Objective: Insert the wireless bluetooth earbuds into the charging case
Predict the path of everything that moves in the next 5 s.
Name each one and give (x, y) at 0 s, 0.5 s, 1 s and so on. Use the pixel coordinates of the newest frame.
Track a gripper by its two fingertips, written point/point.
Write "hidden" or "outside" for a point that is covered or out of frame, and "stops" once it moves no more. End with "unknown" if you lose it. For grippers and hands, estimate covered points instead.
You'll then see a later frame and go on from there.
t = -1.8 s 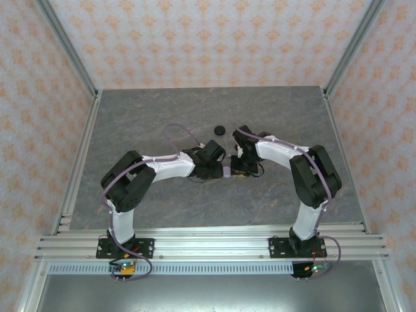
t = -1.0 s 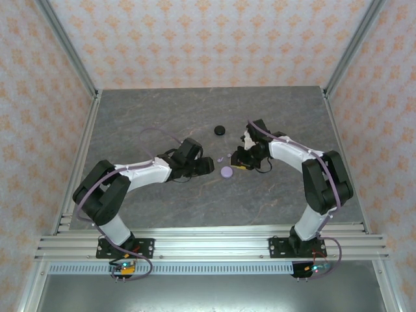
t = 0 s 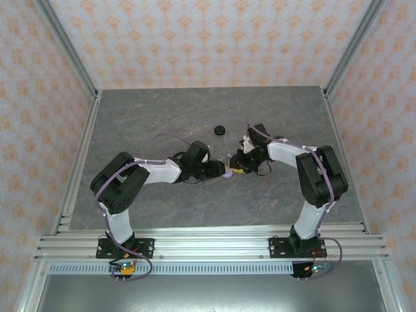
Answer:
purple charging case: (226, 172) (226, 172) (226, 172) (226, 172) (226, 173) (220, 155) (217, 142) stops
robot's left gripper: (215, 174)/(224, 171) (219, 172)/(227, 170) (221, 172)/(228, 169) (222, 171)/(228, 169) (223, 172)/(226, 170) (219, 156)/(221, 155) (211, 138)/(214, 139) stops
robot's right gripper: (230, 168)/(234, 170) (230, 169)/(233, 171) (230, 169)/(233, 171) (230, 169)/(233, 170) (230, 168)/(235, 171) (237, 149)/(243, 152) (234, 134)/(239, 135) (225, 135)/(230, 135) (220, 139)/(224, 138) stops

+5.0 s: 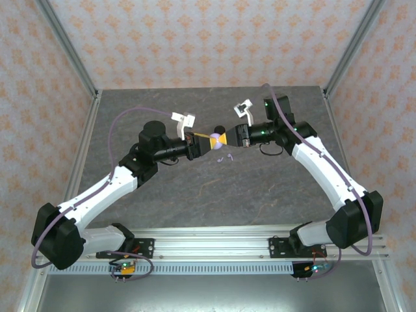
purple charging case: (216, 141) (216, 141) (216, 141) (217, 142) (217, 145) (217, 149) (217, 152) (218, 155) (220, 155) (221, 155) (218, 152)
robot's left gripper: (212, 139)/(216, 141) (212, 141)/(217, 144) (214, 143)/(218, 146) (216, 144)/(220, 146) (217, 144)/(219, 146) (216, 150)/(218, 153) (217, 150)/(219, 154) (219, 152)/(220, 156) (219, 154)/(220, 158) (221, 157)/(223, 161) (217, 153)/(219, 157)
robot's right gripper: (220, 140)/(222, 140) (220, 140)/(222, 140) (220, 140)/(222, 140) (221, 142)/(222, 141) (221, 142)/(226, 141) (224, 144)/(230, 142) (222, 151)/(229, 148) (223, 150)/(230, 147) (223, 148)/(231, 145) (226, 142)/(236, 140) (235, 134)/(247, 135)

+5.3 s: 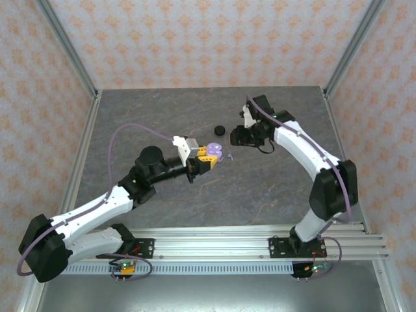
purple earbud: (230, 157) (230, 157) (230, 157) (230, 157) (230, 157) (230, 157) (230, 157) (231, 158) (234, 158) (233, 156) (230, 147)
robot's right gripper: (233, 142)/(242, 142) (227, 149)/(235, 150) (226, 150)/(232, 150) (227, 154)/(234, 154) (226, 154)/(232, 154) (226, 156)/(232, 155) (227, 156)/(233, 155) (228, 156)/(232, 155) (232, 157)/(236, 157) (231, 154)/(235, 155) (228, 143)/(231, 144)

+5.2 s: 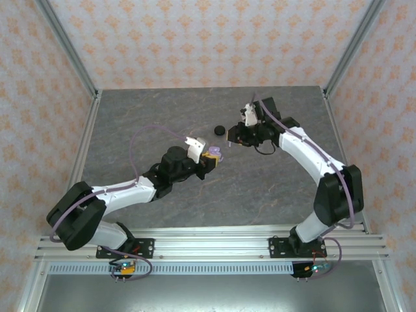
purple charging case: (214, 154) (219, 152) (222, 149) (223, 146) (223, 144) (222, 144) (222, 145) (221, 145) (213, 147) (205, 150) (205, 151)
purple earbud: (229, 143) (229, 138) (225, 140) (224, 141) (224, 141) (224, 142) hidden hidden hidden (208, 147) (208, 149)
robot's left gripper: (214, 155)/(217, 157) (220, 154)/(223, 156) (222, 150)/(225, 153) (223, 148)/(226, 150) (223, 146)/(225, 147) (223, 145)/(225, 147) (222, 147)/(225, 149) (222, 147)/(224, 149) (216, 146)/(219, 149) (205, 151)/(208, 154) (204, 154)/(206, 157)
robot's right gripper: (227, 139)/(231, 140) (226, 133)/(229, 134) (222, 135)/(226, 136) (222, 136)/(225, 137) (222, 137)/(226, 137) (222, 139)/(226, 139) (220, 142)/(227, 142) (223, 141)/(230, 141) (236, 136)/(246, 137) (229, 151)/(235, 152) (221, 152)/(223, 152)

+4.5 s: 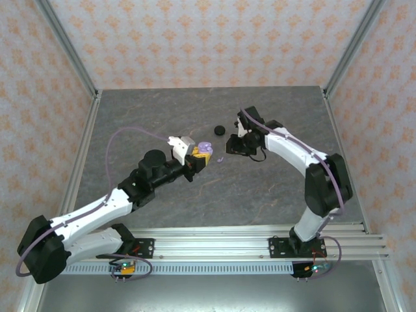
robot's right gripper: (229, 151)/(234, 152) (221, 152)/(223, 152) (219, 155)/(221, 155) (222, 157)/(224, 157) (224, 161)/(225, 161) (223, 165)/(225, 165) (219, 167)/(222, 167) (217, 161)/(224, 161) (216, 156)/(223, 157) stops

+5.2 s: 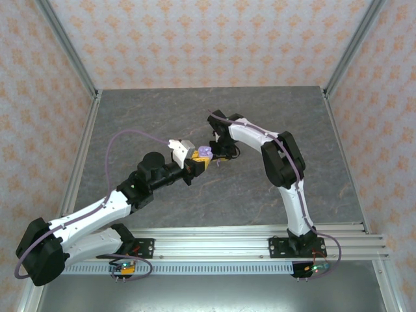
purple charging case: (205, 153) (205, 153) (204, 153) (203, 153) (202, 153) (202, 153) (209, 152) (215, 148) (217, 145) stops
purple earbud: (208, 151) (208, 151) (207, 151) (206, 151) (206, 150) (204, 150) (212, 149) (218, 145) (220, 142) stops
purple earbud: (218, 162) (217, 162) (217, 162) (219, 160) (222, 151) (222, 139) (220, 135) (216, 135) (215, 137) stops
robot's left gripper: (205, 155)/(208, 158) (205, 155)/(208, 158) (204, 156)/(207, 158) (203, 155)/(206, 158) (201, 155)/(204, 157) (201, 154)/(204, 155) (210, 154)/(212, 155) (216, 150)/(218, 151) (218, 146)/(220, 148) (219, 144)/(221, 146) (219, 143)/(221, 145)
robot's right gripper: (215, 160)/(221, 160) (216, 161)/(221, 160) (217, 161)/(220, 160) (218, 159)/(221, 160) (223, 149)/(226, 150) (224, 136)/(226, 138) (223, 130)/(225, 131) (218, 129)/(220, 130) (215, 133)/(218, 133) (217, 133)/(220, 133) (218, 135)/(221, 135)

